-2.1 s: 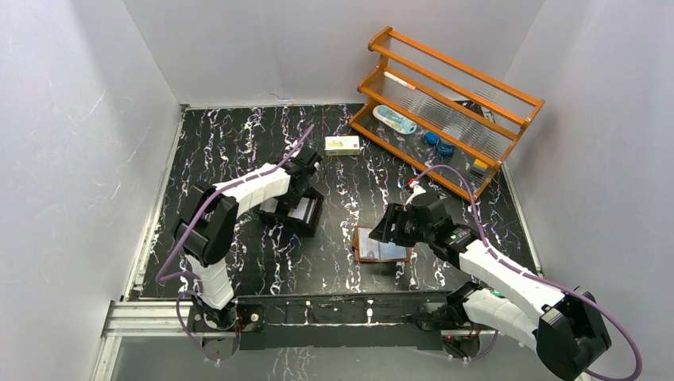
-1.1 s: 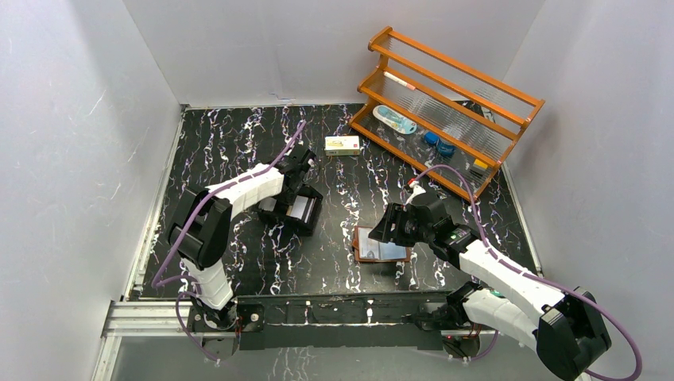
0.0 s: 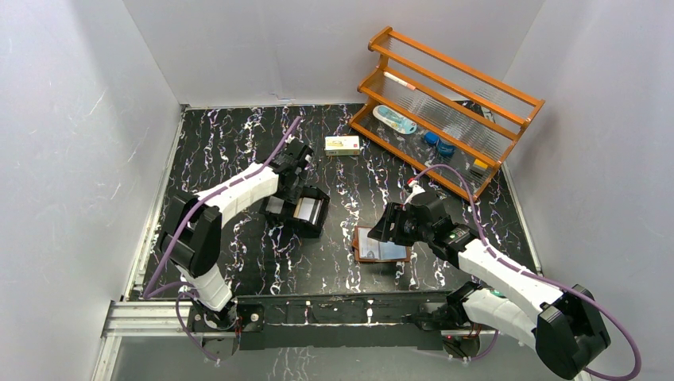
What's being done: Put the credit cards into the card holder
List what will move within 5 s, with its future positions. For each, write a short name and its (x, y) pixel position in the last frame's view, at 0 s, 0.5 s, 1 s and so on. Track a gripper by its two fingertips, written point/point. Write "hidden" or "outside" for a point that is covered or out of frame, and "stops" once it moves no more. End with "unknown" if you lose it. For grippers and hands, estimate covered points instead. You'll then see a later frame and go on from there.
black card box: (296, 211) (296, 211) (296, 210) (293, 208) (293, 208) (293, 208) (293, 208) (295, 210) (303, 206) (318, 198) (333, 199)
brown open card holder: (381, 245) (381, 245) (381, 245) (381, 245) (381, 245) (381, 245) (381, 245) (381, 245) (381, 245) (374, 246) (360, 248)
robot's left gripper: (264, 190)/(285, 197) (273, 189)/(291, 195) (272, 195)/(287, 201) (278, 194)/(280, 195) (280, 195)/(285, 197) (255, 187)/(277, 189) (252, 211)/(270, 198) (273, 221)/(279, 214) (280, 200)/(284, 198) (306, 186)/(310, 185) (329, 183)/(336, 183)
robot's right gripper: (369, 234)/(384, 236) (369, 234)/(383, 236) (369, 234)/(383, 237) (369, 234)/(383, 237) (369, 234)/(383, 237) (368, 234)/(382, 237) (367, 231)/(381, 234) (370, 226)/(386, 228) (385, 228)/(404, 232) (379, 238)/(396, 243) (356, 255)/(372, 259)

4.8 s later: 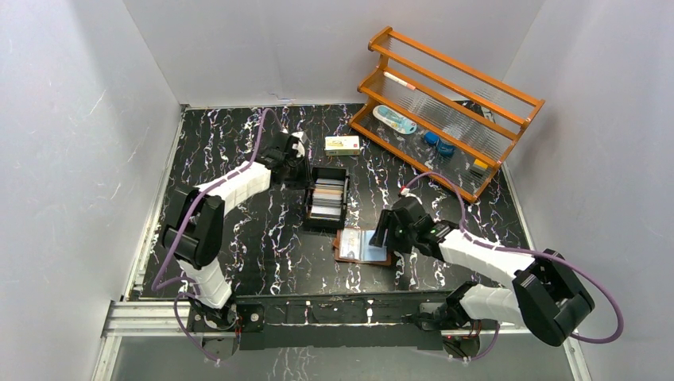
black card box: (326, 198) (343, 200) stops
robot's left gripper: (312, 186)/(315, 186) (330, 182)/(341, 182) (307, 200)/(323, 198) (307, 194)/(322, 189) (314, 198)/(327, 194) (320, 198)/(326, 197) (322, 196)/(325, 196) stops
robot's right gripper: (370, 243)/(387, 247) (360, 257)/(376, 261) (351, 209)/(370, 205) (345, 206)/(356, 189) (342, 210)/(349, 192) (345, 202)/(350, 188) (348, 195)/(356, 178) (347, 195)/(353, 179) (348, 193)/(352, 179) (348, 187)/(352, 176) (350, 183)/(350, 183)

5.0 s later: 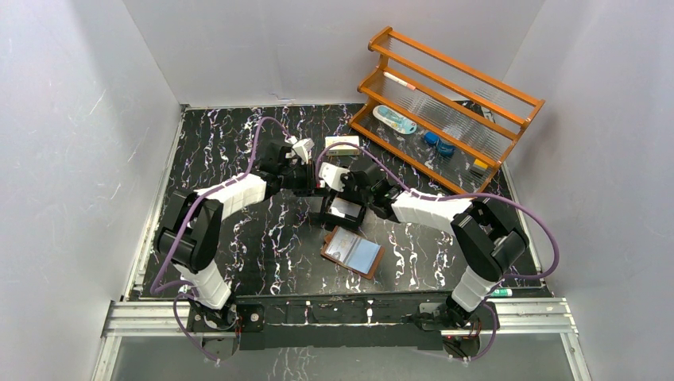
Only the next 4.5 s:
black credit card: hidden hidden hidden (346, 189) (346, 178) (345, 189) (344, 202) (343, 240) (341, 253) (341, 251)
robot's left gripper: (325, 194)/(328, 194) (325, 194)/(328, 193) (317, 197)/(326, 195) (314, 184)/(327, 181) (328, 178)/(333, 175) (337, 180)/(337, 178) (338, 202)/(338, 202) (338, 245)/(339, 245) stops
robot's right gripper: (351, 182)/(352, 179) (351, 178)/(351, 178) (353, 177)/(353, 177) (349, 177)/(349, 177) (348, 176)/(348, 176) (345, 178)/(345, 178) (364, 195)/(373, 197) (380, 246)/(390, 251) (376, 251)/(382, 252) (376, 248)/(377, 248)

